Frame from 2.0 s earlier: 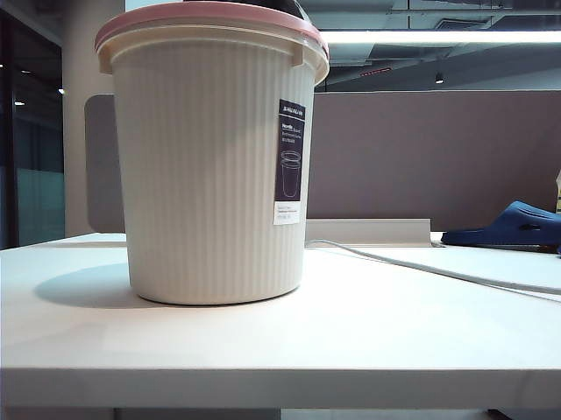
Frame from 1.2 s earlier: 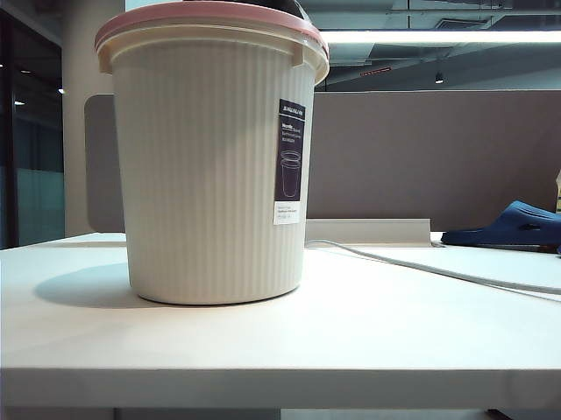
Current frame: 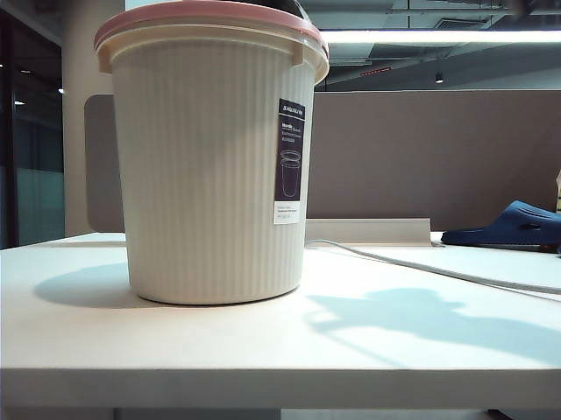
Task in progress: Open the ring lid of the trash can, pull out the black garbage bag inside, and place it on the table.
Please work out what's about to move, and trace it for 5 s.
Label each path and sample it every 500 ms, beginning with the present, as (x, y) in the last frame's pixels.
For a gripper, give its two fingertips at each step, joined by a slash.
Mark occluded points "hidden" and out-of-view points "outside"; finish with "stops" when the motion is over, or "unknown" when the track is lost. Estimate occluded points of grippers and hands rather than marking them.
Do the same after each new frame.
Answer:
pink ring lid: (212, 42) (212, 42) (212, 42) (212, 41) (211, 39) (206, 33) (205, 21) (204, 14) (199, 7) (189, 3) (168, 6)
robot's right gripper: outside outside/(342, 26) outside/(338, 35) (317, 9)/(326, 52) outside/(307, 39) outside/(302, 24) outside outside outside outside outside

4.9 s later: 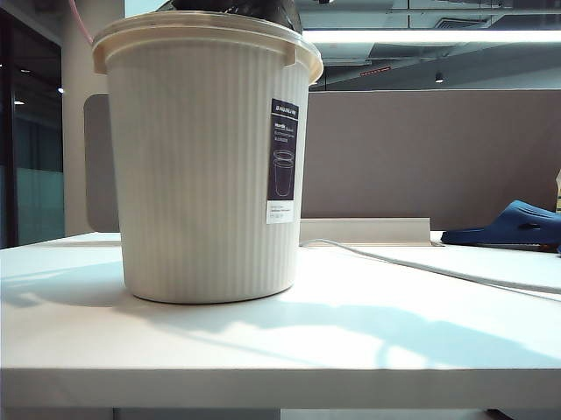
pink ring lid: (173, 3) (132, 31) (116, 35) stops
robot's left gripper: outside outside outside outside (146, 22)/outside (154, 48)/outside (153, 50)/outside (133, 38)/outside (148, 52)/(204, 10) (182, 43)/(197, 31) (196, 29)/(199, 26)
robot's right gripper: outside outside outside outside outside/(329, 0) outside outside outside outside outside outside/(303, 1)

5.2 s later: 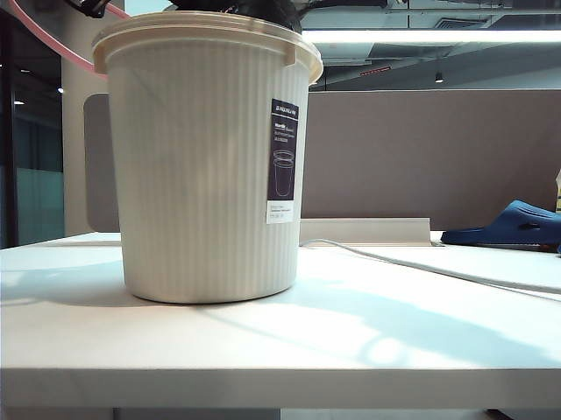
black garbage bag: (216, 126) (216, 126) (224, 126) (225, 122) (226, 110) (227, 88) (230, 60) (233, 24) (257, 8) (293, 0) (348, 0)
cream ribbed trash can: (209, 156) (209, 156) (220, 155) stops
robot's left gripper: (206, 20)/(209, 17) outside outside outside outside outside outside outside stops
robot's right gripper: outside/(309, 7) outside/(292, 15) outside/(257, 15) outside outside outside outside outside stops

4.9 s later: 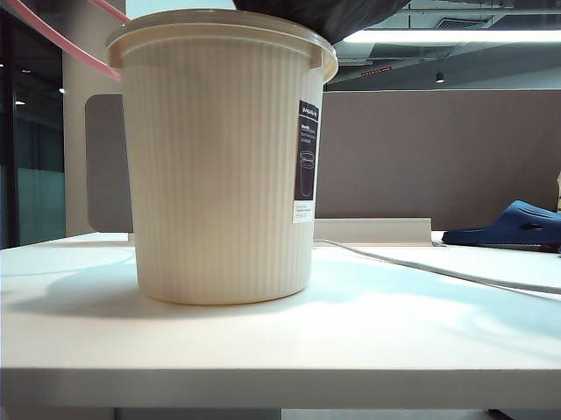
black garbage bag: (326, 0) (413, 0) (486, 4) (440, 31) (457, 65) (457, 114) (457, 134) (463, 145) (471, 156) (477, 155) (490, 154)
robot's right gripper: outside outside outside outside outside outside outside (475, 17)/(476, 17) (474, 56)/(474, 57) (471, 78)/(477, 80) (507, 45)/(537, 52)

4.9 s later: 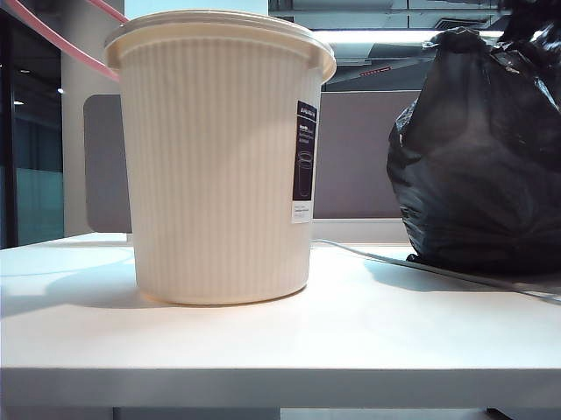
black garbage bag: (489, 154) (493, 152) (499, 152) (508, 156) stops
robot's right gripper: (497, 57)/(526, 63) (523, 24)/(554, 31) (542, 17)/outside outside outside outside outside outside outside outside outside

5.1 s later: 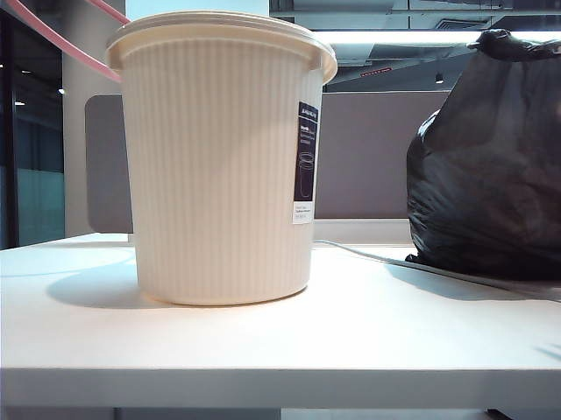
robot's left gripper: outside outside outside (19, 18)/(23, 14) (29, 86)/(33, 83) (28, 129)/(33, 127) (26, 174)/(30, 172) (22, 190)/(27, 188) (22, 191)/(27, 189) (19, 184)/(23, 182) outside

